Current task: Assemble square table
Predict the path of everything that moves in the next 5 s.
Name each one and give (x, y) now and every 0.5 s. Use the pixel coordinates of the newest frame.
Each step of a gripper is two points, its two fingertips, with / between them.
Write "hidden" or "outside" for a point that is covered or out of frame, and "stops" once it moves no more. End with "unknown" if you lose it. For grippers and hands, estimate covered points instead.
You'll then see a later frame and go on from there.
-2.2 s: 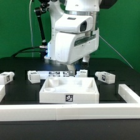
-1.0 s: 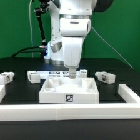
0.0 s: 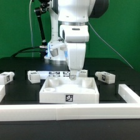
white square tabletop: (70, 89) (70, 89) (70, 89) (70, 89) (73, 90) (80, 91) (90, 94) (97, 96) (98, 96) stops
gripper: (72, 79)/(70, 72) (71, 80)/(69, 73) (67, 86)/(66, 79) (66, 86)/(66, 81) (66, 84)/(66, 83) (68, 84)/(67, 83) (80, 87)/(80, 86) (87, 89)/(87, 88) (88, 90)/(87, 87) (87, 86)/(86, 80) (88, 75)/(89, 70)

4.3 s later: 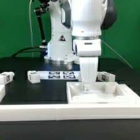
gripper: (87, 90)/(85, 84) (88, 76)/(88, 71) (88, 75)/(89, 70) (92, 74)/(103, 70) (92, 74)/(108, 71) (104, 74)/(118, 71) (104, 73)/(118, 70) (104, 74)/(118, 70) (104, 75)/(118, 71) (103, 76)/(117, 72) (104, 80)/(118, 75)

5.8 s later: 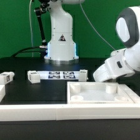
white table leg: (107, 77) (106, 72) (103, 64) (101, 61) (101, 59) (100, 58) (96, 60) (102, 62) (111, 64) (115, 67) (116, 71)
gripper: (107, 80)/(116, 77) (107, 77)/(114, 75) (101, 63)/(108, 61) (100, 65)/(107, 63) (99, 59)/(106, 57) (97, 56)/(105, 55) (93, 58)/(101, 57) (99, 59)/(108, 57) (101, 60)/(109, 58) (113, 64)/(122, 63) (110, 66)/(120, 65)

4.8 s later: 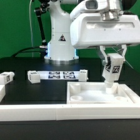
white table leg: (113, 69) (120, 74) (122, 77) (124, 79) (124, 82) (124, 84) (124, 86) stops
gripper: (109, 65)/(118, 64) (116, 68)/(125, 67) (116, 71)/(126, 70) (120, 74)/(129, 73) (120, 77)/(129, 76) (120, 80)/(129, 79) (120, 80)/(129, 79) (114, 81)/(135, 79) (110, 73)/(132, 72) (111, 74)/(133, 72) (116, 78)/(138, 72)

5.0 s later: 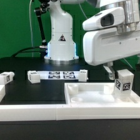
white square tabletop: (97, 98) (97, 98) (97, 98) (97, 98) (97, 98) (99, 97) stops
white table leg: (124, 86) (124, 86) (124, 86) (124, 86) (123, 86) (124, 86) (124, 86) (124, 86) (127, 86) (127, 85) (124, 85)
gripper: (116, 78)/(138, 72) (116, 80)/(137, 72) (115, 81)/(137, 73) (116, 78)/(130, 73) (118, 78)/(128, 74) (118, 76)/(130, 75) (118, 75)/(130, 76) (120, 75)/(129, 76) (126, 74)/(132, 77) (129, 74)/(134, 77) (122, 74)/(139, 78)

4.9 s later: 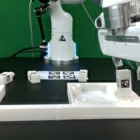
white table leg: (124, 85) (124, 86) (125, 86) (126, 86) (126, 86) (125, 86) (124, 86) (126, 86) (127, 86) (125, 86) (125, 86)
gripper: (123, 74)/(139, 78) (119, 76)/outside (115, 78)/outside (115, 80)/outside (120, 79)/(133, 77) (119, 79)/(132, 77) (118, 78)/(129, 79) (121, 77)/(128, 79) (127, 76)/(130, 79) (123, 75)/(133, 80) (118, 77)/(137, 80)

